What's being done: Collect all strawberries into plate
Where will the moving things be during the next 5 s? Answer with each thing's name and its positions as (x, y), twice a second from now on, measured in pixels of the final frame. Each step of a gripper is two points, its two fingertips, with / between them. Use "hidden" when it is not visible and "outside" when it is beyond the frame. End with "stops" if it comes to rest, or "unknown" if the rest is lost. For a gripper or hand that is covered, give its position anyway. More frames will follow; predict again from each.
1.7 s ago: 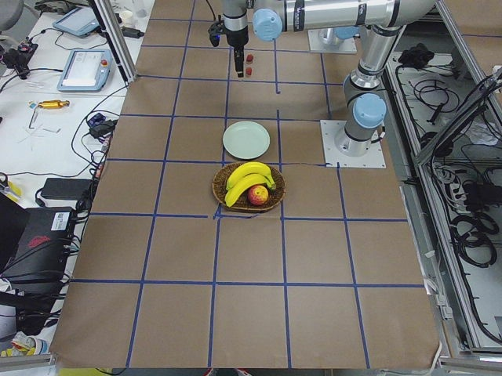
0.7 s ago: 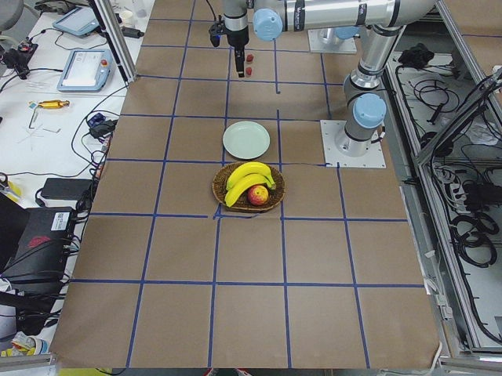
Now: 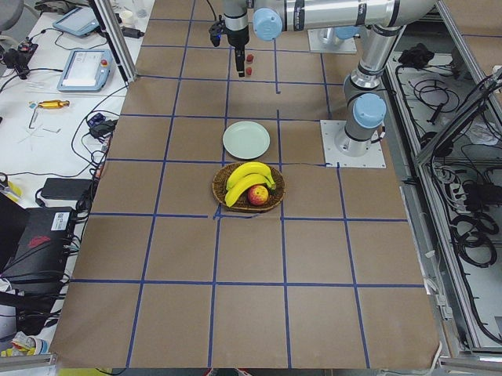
red strawberry: (249, 58) (249, 58) (249, 58) (249, 58) (249, 58) (249, 58) hidden hidden hidden hidden (245, 86)
robot's left gripper: (242, 77)/(242, 62) (243, 77)/(243, 62) (246, 82)/(246, 67) (246, 84)/(246, 69) (246, 84)/(246, 69) (246, 84)/(246, 69) (245, 84)/(245, 69) (240, 89)/(240, 74) (238, 98)/(237, 83) stops
robot's right gripper: (246, 2)/outside (248, 12)/(245, 0) (249, 34)/(244, 24) (254, 54)/(247, 46) (253, 60)/(246, 52) (253, 61)/(248, 57) (250, 58)/(247, 55) (238, 46)/(235, 43) (238, 54)/(235, 51) (246, 74)/(243, 71) (247, 87)/(244, 84)

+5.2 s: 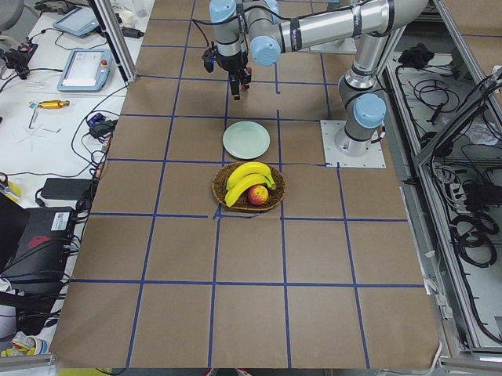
robot's right gripper: (247, 89)/(244, 86) (247, 79)/(239, 70) (234, 54)/(228, 44) (236, 56)/(231, 46) (240, 62)/(236, 52) (246, 66)/(242, 58) (244, 67)/(240, 59) (243, 66)/(241, 61) (237, 60)/(235, 57) (231, 59)/(230, 56) (241, 78)/(239, 75)

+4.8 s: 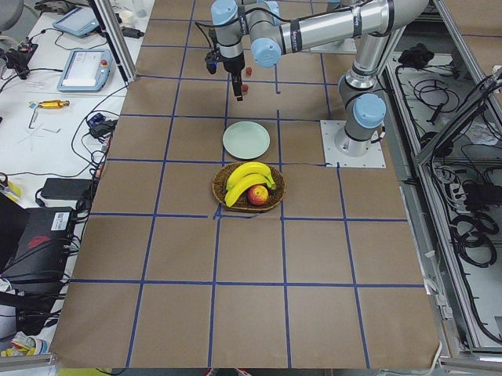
robot's right gripper: (237, 70)/(236, 67) (244, 89)/(242, 86) (246, 96)/(244, 92) (247, 95)/(242, 88) (243, 74)/(236, 64) (246, 61)/(238, 52) (253, 68)/(245, 59) (256, 73)/(248, 65) (253, 75)/(247, 69) (248, 71)/(245, 68) (235, 60)/(232, 56)

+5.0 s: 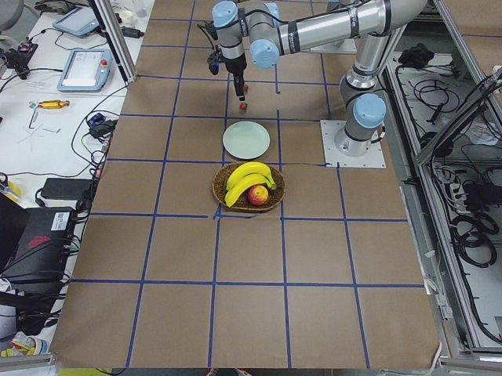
robot's left gripper: (243, 101)/(242, 86) (243, 101)/(242, 86) (243, 101)/(242, 86) (243, 101)/(242, 85) (243, 100)/(242, 84) (242, 100)/(240, 85) (238, 100)/(238, 85) (234, 102)/(235, 87) (236, 107)/(238, 93) (239, 111)/(243, 97) (243, 113)/(247, 101)
robot's right gripper: (235, 60)/(233, 57) (238, 72)/(236, 69) (243, 90)/(240, 86) (246, 96)/(243, 93) (246, 93)/(239, 84) (241, 59)/(235, 49) (240, 24)/(236, 13) (241, 8)/outside stops

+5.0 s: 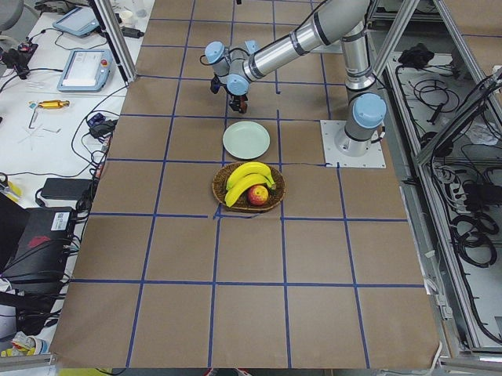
red strawberry: (243, 106) hidden hidden hidden hidden (254, 150) stops
robot's left gripper: (243, 113)/(246, 101) (245, 111)/(247, 105) (240, 106)/(242, 101) (241, 128)/(244, 123) (243, 140)/(245, 135) (235, 137)/(242, 123) (233, 116)/(237, 101) (236, 102)/(238, 87) (242, 102)/(243, 89) (243, 102)/(244, 94) (239, 99)/(240, 93)

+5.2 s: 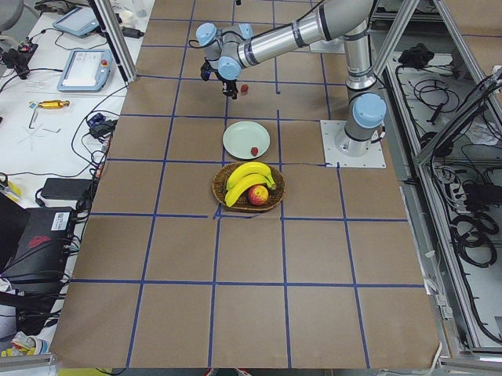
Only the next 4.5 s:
robot's left gripper: (235, 99)/(236, 94) (235, 122)/(238, 117) (242, 138)/(246, 131) (235, 128)/(239, 113) (236, 102)/(236, 87) (244, 88)/(240, 74) (248, 93)/(243, 81) (248, 93)/(246, 86) (240, 92)/(239, 87) (235, 107)/(235, 103)

